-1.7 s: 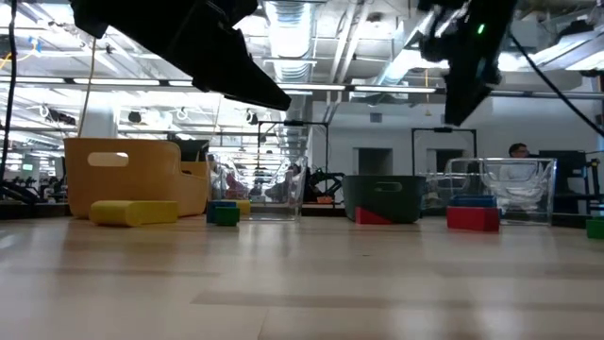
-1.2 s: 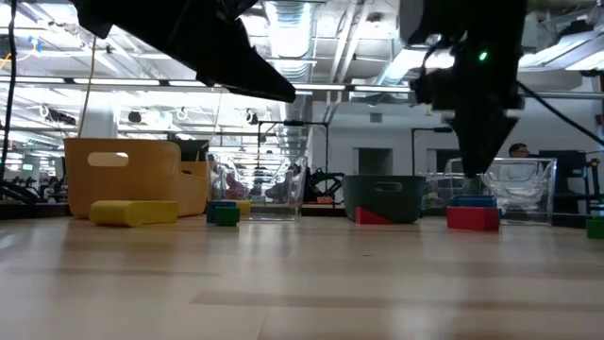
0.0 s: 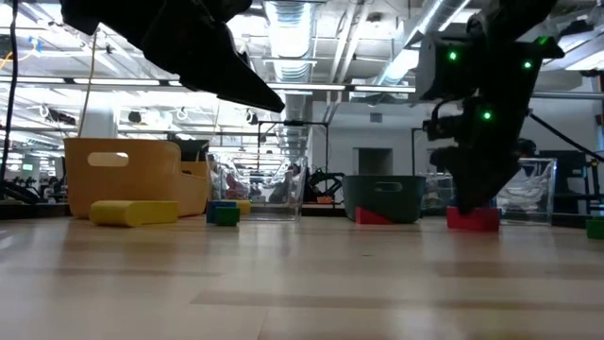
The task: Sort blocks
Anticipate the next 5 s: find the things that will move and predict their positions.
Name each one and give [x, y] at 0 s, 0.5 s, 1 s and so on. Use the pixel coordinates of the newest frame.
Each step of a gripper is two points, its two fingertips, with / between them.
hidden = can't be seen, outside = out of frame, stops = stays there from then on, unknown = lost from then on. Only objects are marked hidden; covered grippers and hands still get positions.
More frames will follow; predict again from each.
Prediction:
red arch block: [473, 218] [479, 210] [473, 166] [399, 122] [341, 89] [292, 65] [286, 82] [249, 81] [142, 120] [109, 162] hidden
robot's left gripper: [283, 109]/[279, 106] [281, 113]/[276, 110] [282, 110]/[277, 108] [297, 78]/[279, 101] [302, 51]/[276, 78] [292, 46]/[272, 66] [289, 52]/[273, 67] [251, 68]/[246, 76] [143, 111]/[152, 113] [109, 168]/[114, 172] [126, 148]/[131, 154]
robot's right gripper: [462, 213]/[479, 204] [470, 227]/[476, 223] [464, 172]/[467, 172] [393, 97]/[393, 106] [319, 60]/[319, 73] [287, 48]/[288, 62] [289, 30]/[288, 64] [365, 27]/[367, 51] [368, 21]/[375, 44] [373, 27]/[378, 49] [381, 24]/[386, 44]

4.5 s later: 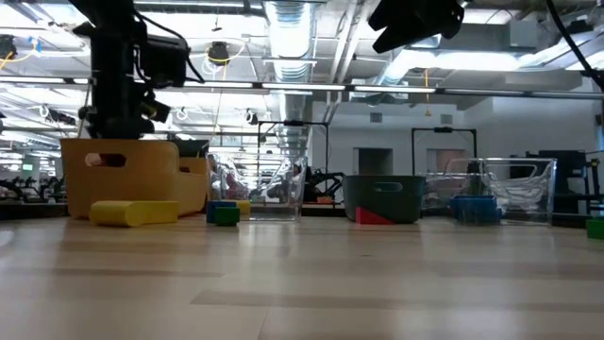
yellow cylinder block: [115, 213] [115, 213] [115, 213] [115, 213] [112, 213] [111, 214] [107, 214] [105, 214] [109, 212] [215, 105] [248, 144]
robot's left gripper: [109, 168]/[114, 172] [126, 148]/[131, 154] [162, 117]/[146, 121] [130, 182]/[103, 190] [128, 223]/[97, 232] [151, 197]/[124, 202] [125, 182]/[89, 186] [122, 224]/[85, 226] [117, 216]/[92, 217] [223, 119]/[213, 122] [247, 154]/[247, 154]
robot's right gripper: [373, 27]/[378, 49] [381, 24]/[386, 44] [382, 66]/[389, 83] [380, 67]/[386, 84] [381, 67]/[386, 84] [382, 66]/[387, 83] [385, 56]/[389, 76] [385, 55]/[388, 75] [385, 55]/[388, 76] [413, 49]/[418, 67] [431, 42]/[438, 56]

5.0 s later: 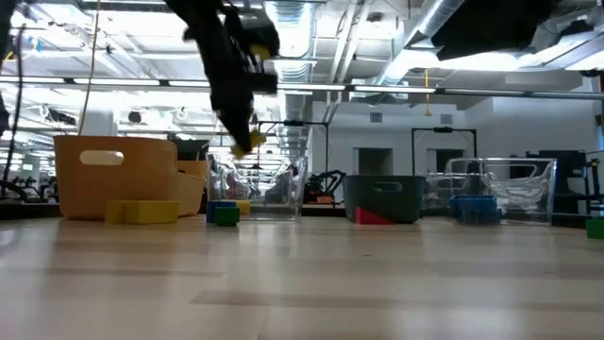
yellow cylinder block: [248, 144] [244, 210] stops
yellow rectangular block: [151, 212] [151, 212] [151, 212] [151, 212] [151, 212] [152, 212] [153, 212] [155, 212] [168, 214] [149, 214] [150, 209]
robot's left gripper: [247, 154]/[247, 154] [240, 180]/[239, 181] [263, 88]/[253, 88] [196, 127]/[185, 134] [151, 180]/[137, 198] [149, 182]/[150, 193] [151, 193]/[155, 204] [143, 204]/[146, 215] [149, 208]/[139, 214] [156, 186]/[155, 190] [147, 222]/[143, 237]
robot's right gripper: [431, 42]/[438, 56] [447, 50]/[451, 63] [448, 55]/[453, 69] [419, 70]/[426, 85] [427, 61]/[432, 79] [427, 61]/[432, 78] [427, 59]/[432, 77] [427, 58]/[431, 77] [427, 51]/[430, 71] [427, 52]/[430, 71] [431, 48]/[433, 68]

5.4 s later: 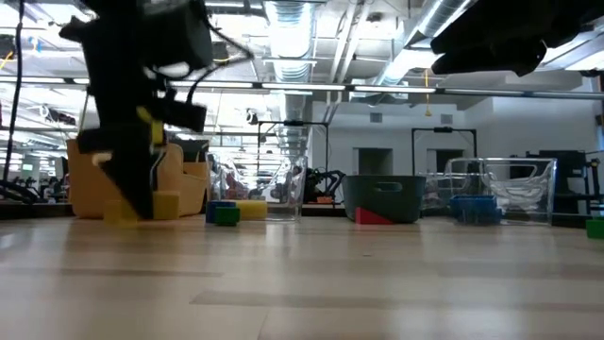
yellow rectangular block: [151, 205] [214, 116] [237, 167] [245, 199] [244, 208] stops
green rectangular block: [227, 216] [227, 216] [227, 216] [227, 216] [227, 216] [227, 216] [227, 216] [225, 216] [217, 215] [248, 153] [288, 76]
robot's left gripper: [152, 212]/[149, 217] [216, 126]/[219, 125] [246, 169]/[249, 168] [242, 198]/[247, 199] [257, 117]/[251, 119] [256, 158]/[231, 168] [239, 205]/[208, 214] [234, 214]/[199, 218] [213, 225]/[191, 226] [247, 164]/[230, 167] [288, 111]/[271, 100]
robot's right gripper: [431, 48]/[433, 68] [427, 47]/[430, 67] [424, 45]/[427, 65] [429, 42]/[431, 63] [428, 43]/[430, 63] [435, 37]/[435, 59] [476, 7]/[472, 34] [475, 10]/[472, 33] [476, 10]/[472, 32] [452, 47]/[448, 57] [361, 56]/[350, 44]

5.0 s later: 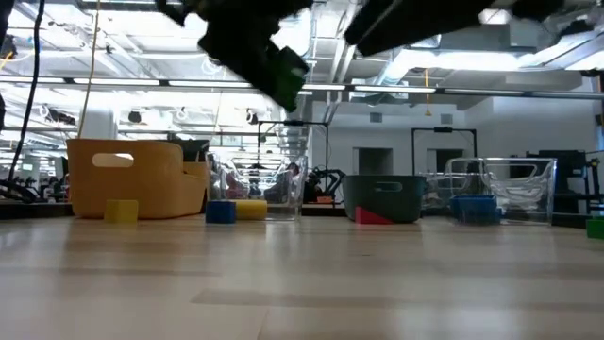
green rectangular block: [288, 76] [300, 43] [299, 36] [305, 41] [360, 96] [385, 132] [387, 175] hidden hidden hidden hidden
robot's left gripper: [288, 111]/[271, 100] [307, 76]/[288, 58] [316, 59]/[295, 39] [315, 67]/[293, 40] [244, 141]/[215, 122] [233, 163]/[199, 153] [247, 181]/[212, 183] [231, 199]/[202, 203] [227, 185]/[201, 199] [228, 181]/[205, 194] [222, 183]/[196, 197]
robot's right gripper: [361, 56]/[350, 44] [323, 51]/[312, 27] [306, 47]/[295, 24] [309, 46]/[305, 39] [383, 114]/[378, 107] [382, 123]/[384, 121] [386, 180]/[389, 179] [380, 157]/[387, 156] [454, 92]/[450, 99] [587, 139]/[595, 133] [594, 185]/outside

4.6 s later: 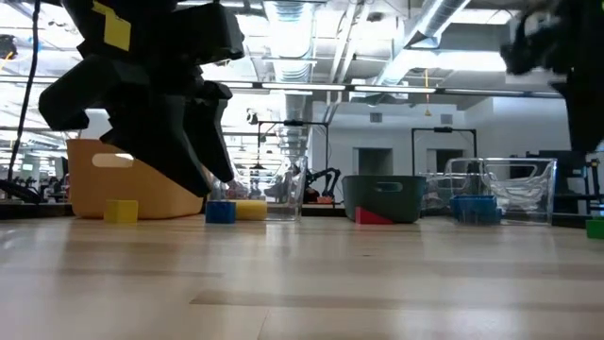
small green block: [598, 229] [598, 229] [598, 229] [537, 201] [441, 166] [389, 156] hidden hidden hidden hidden hidden
robot's left gripper: [228, 180]/[206, 194] [222, 183]/[195, 197] [219, 185]/[192, 198] [225, 180]/[201, 195] [252, 166]/[231, 182] [244, 175]/[223, 191] [237, 180]/[215, 197] [230, 178]/[208, 193] [227, 177]/[206, 191] [245, 155]/[223, 164] [231, 166]/[205, 176]
robot's right gripper: [583, 152]/[593, 147] [598, 195]/outside [594, 239]/outside [560, 221]/[567, 220] [405, 133]/[413, 137] [373, 175]/[380, 176] [372, 186]/[385, 188] [408, 113]/[411, 120] outside outside outside

